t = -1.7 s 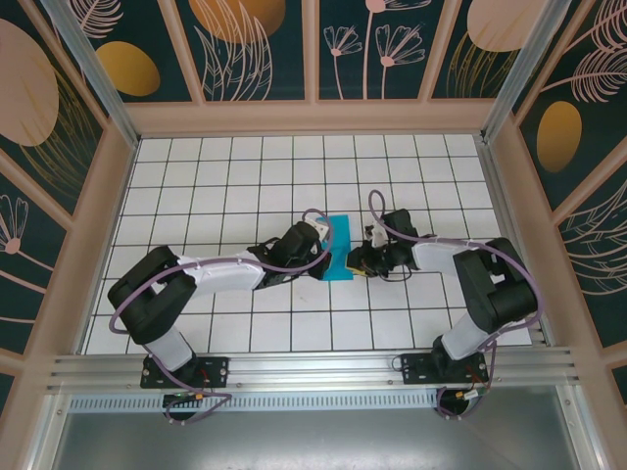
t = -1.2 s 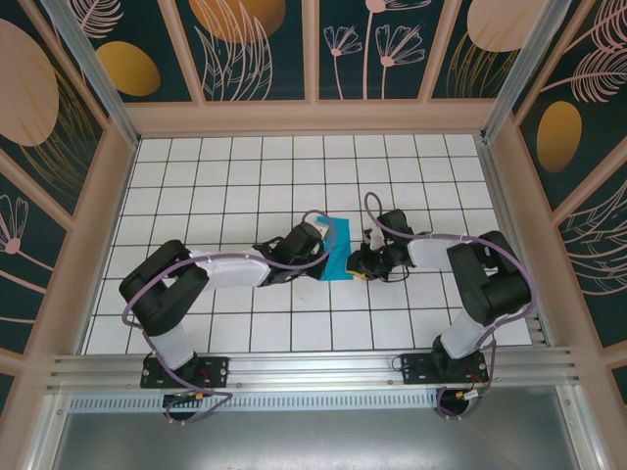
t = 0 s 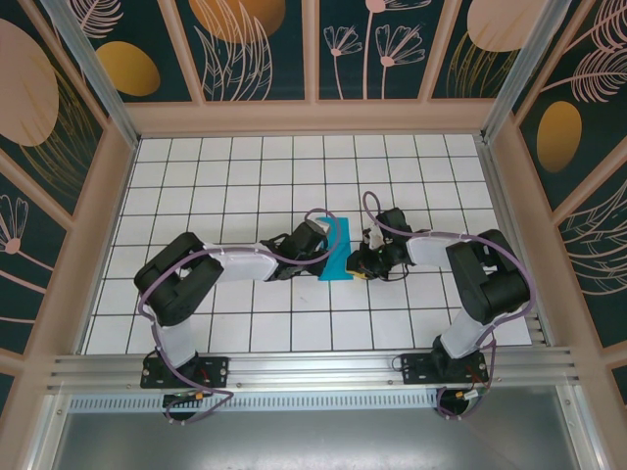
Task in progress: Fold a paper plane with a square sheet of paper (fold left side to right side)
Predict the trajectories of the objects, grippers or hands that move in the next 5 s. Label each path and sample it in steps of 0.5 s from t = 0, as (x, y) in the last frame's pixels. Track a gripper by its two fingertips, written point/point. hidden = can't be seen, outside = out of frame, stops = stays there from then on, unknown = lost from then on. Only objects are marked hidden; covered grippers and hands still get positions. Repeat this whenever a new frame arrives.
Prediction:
robot's right gripper: (346, 271)/(351, 273) (346, 271)/(351, 273) (346, 271)/(350, 273) (346, 271)/(350, 273) (346, 271)/(350, 273) (346, 271)/(350, 273) (345, 271)/(350, 273) (345, 260)/(350, 263) (333, 245)/(335, 247) (328, 249)/(331, 250) (330, 251)/(334, 253)

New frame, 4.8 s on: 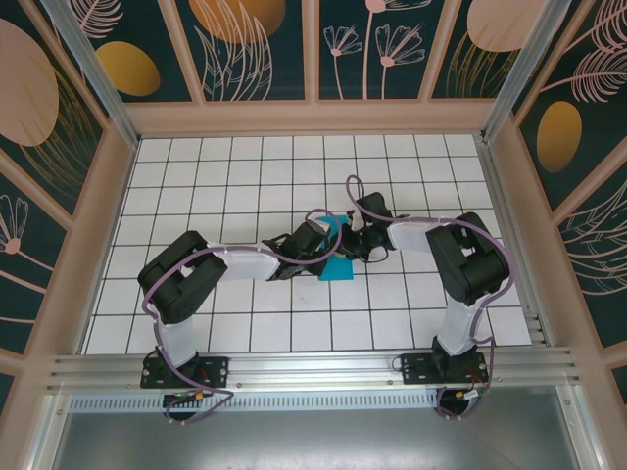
robot's left gripper: (319, 256)/(319, 256) (319, 256)/(320, 256) (312, 247)/(322, 250) (328, 262)/(337, 265) (328, 267)/(336, 269) (327, 271)/(335, 273) (320, 279)/(328, 282) (313, 273)/(320, 275) (332, 273)/(338, 274) (329, 277)/(335, 279) (327, 272)/(333, 273)

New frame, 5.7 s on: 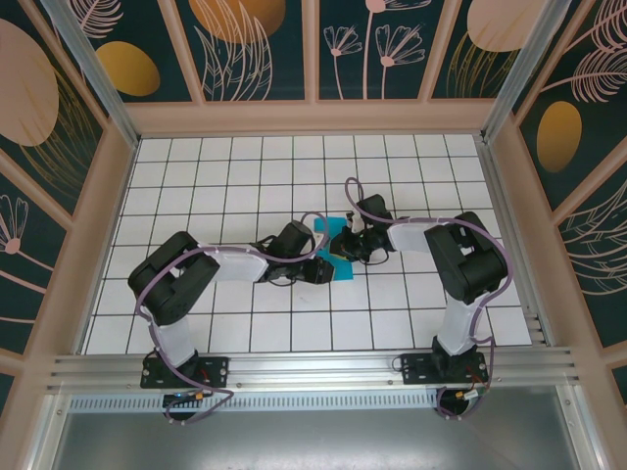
robot's left gripper: (325, 274)/(332, 275) (325, 274)/(331, 276) (325, 274)/(331, 276) (325, 274)/(331, 276) (325, 274)/(331, 276) (325, 274)/(330, 276) (327, 261)/(333, 262) (330, 267)/(336, 268) stops

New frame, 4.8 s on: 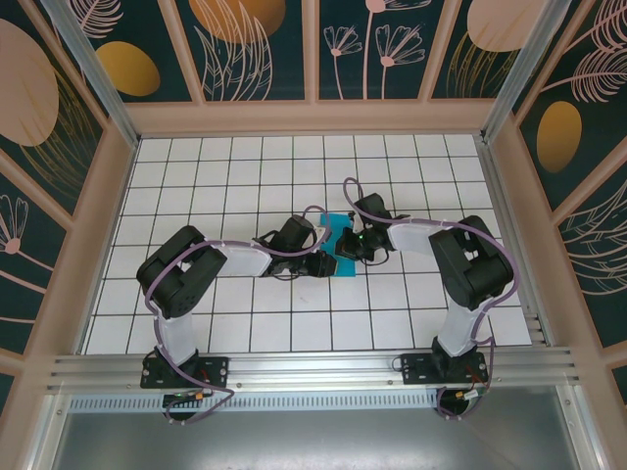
blue folded paper: (338, 245) (338, 245) (337, 245) (336, 245) (335, 245) (335, 245) (335, 245) (335, 244) (335, 242) (339, 212) (333, 176)
robot's left gripper: (329, 268)/(335, 269) (329, 268)/(335, 269) (329, 268)/(335, 269) (329, 268)/(335, 269) (325, 261)/(337, 264) (312, 244)/(328, 245) (321, 253)/(325, 253) (321, 250)/(324, 250) (313, 249)/(321, 249) (285, 214)/(307, 213) (305, 205)/(314, 202)
robot's right gripper: (337, 253)/(338, 254) (337, 253)/(338, 253) (342, 250)/(344, 250) (352, 244)/(353, 245) (365, 229)/(372, 232) (363, 233)/(378, 241) (353, 242)/(366, 249) (340, 241)/(349, 246) (337, 241)/(338, 241) (352, 204)/(352, 204) (341, 174)/(341, 174)

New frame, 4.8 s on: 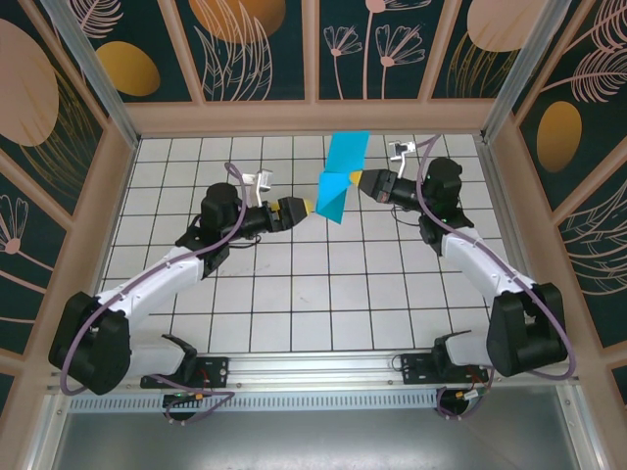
blue folded paper: (342, 176) (320, 175) (323, 176) (315, 191) (282, 223) (312, 242) stops
robot's left gripper: (295, 209)/(311, 206) (312, 201)/(314, 199) (312, 202)/(313, 202) (308, 214)/(308, 214) (282, 242)/(284, 242) (319, 252)/(334, 258) (298, 217)/(320, 215) (278, 229)/(296, 222) (283, 236)/(300, 228) (291, 242)/(305, 234) (296, 246)/(308, 239)
robot's right gripper: (351, 176)/(351, 176) (332, 176)/(332, 176) (334, 179)/(335, 179) (387, 186)/(400, 193) (417, 212)/(431, 221) (416, 218)/(429, 227) (359, 229)/(370, 235) (314, 212)/(326, 216) (315, 219)/(327, 222) stops

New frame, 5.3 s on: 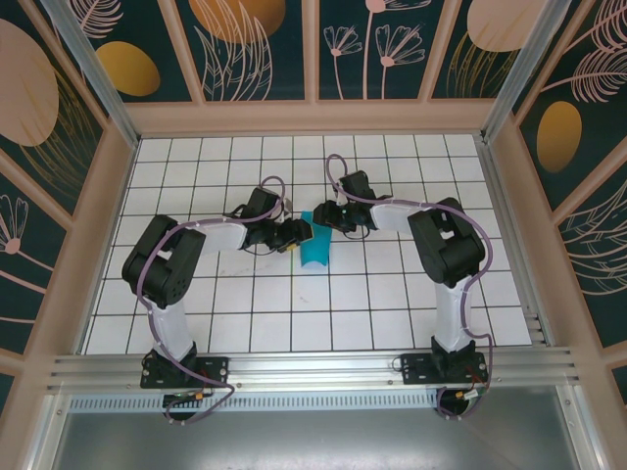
blue folded paper: (315, 239) (313, 241) (313, 240) (313, 240) (313, 240) (314, 241) (315, 246) (317, 249) stops
robot's left gripper: (300, 243)/(311, 237) (297, 244)/(310, 237) (297, 242)/(310, 235) (297, 240)/(309, 233) (295, 245)/(307, 239) (299, 243)/(302, 241) (297, 253)/(299, 253) (302, 254)/(302, 254) stops
robot's right gripper: (315, 220)/(327, 223) (315, 220)/(327, 223) (315, 220)/(327, 223) (315, 220)/(326, 223) (314, 220)/(326, 223) (313, 220)/(326, 223) (319, 223)/(337, 225) (320, 265)/(336, 252) (305, 293)/(317, 273) (301, 275)/(308, 265) (304, 270)/(304, 270)

